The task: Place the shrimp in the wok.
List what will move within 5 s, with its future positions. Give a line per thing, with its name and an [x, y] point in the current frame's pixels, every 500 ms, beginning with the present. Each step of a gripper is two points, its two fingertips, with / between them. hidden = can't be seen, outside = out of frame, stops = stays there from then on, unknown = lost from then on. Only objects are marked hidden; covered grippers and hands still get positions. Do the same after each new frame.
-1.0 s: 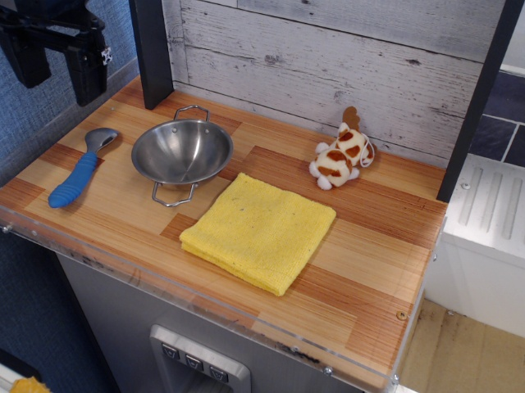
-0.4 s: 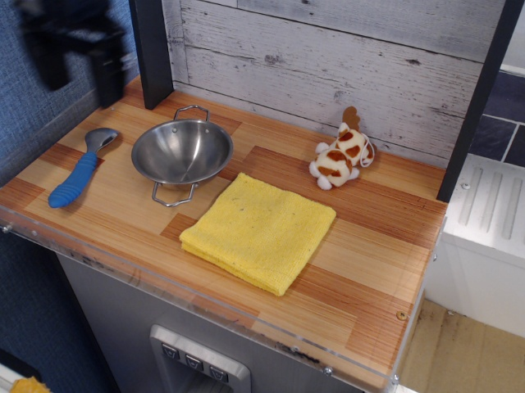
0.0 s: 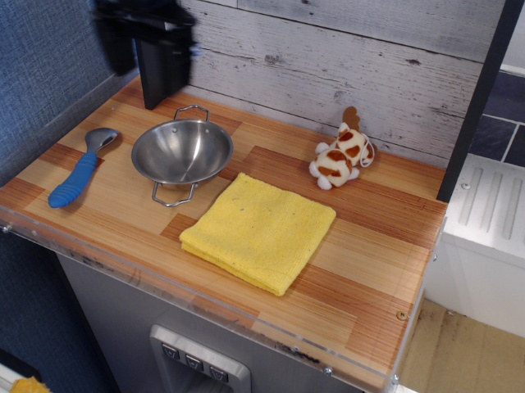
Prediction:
white and brown plush toy: [342, 155] [342, 155] [342, 155] [342, 154] [341, 151] [328, 132] [308, 102] [226, 84] [175, 91] [168, 116] [171, 137]
black robot gripper: [122, 72]/[173, 92] [216, 117]/[263, 141] [281, 142]/[326, 167] [302, 154]/[342, 177] [317, 160]/[348, 180] [303, 142]/[335, 162] [282, 111]/[314, 133] [202, 96]/[236, 114] [149, 105]/[182, 123] [143, 128]/[175, 146] [147, 147]/[178, 165]

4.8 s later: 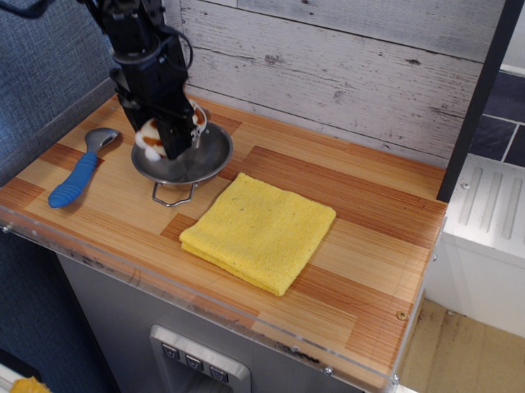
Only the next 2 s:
white and brown plush toy: [167, 129] [176, 150] [178, 156] stops
black robot gripper: [144, 139]/[175, 157] [151, 159]/[183, 177] [149, 164]/[187, 182] [151, 137]/[193, 157] [158, 91]/[200, 114]

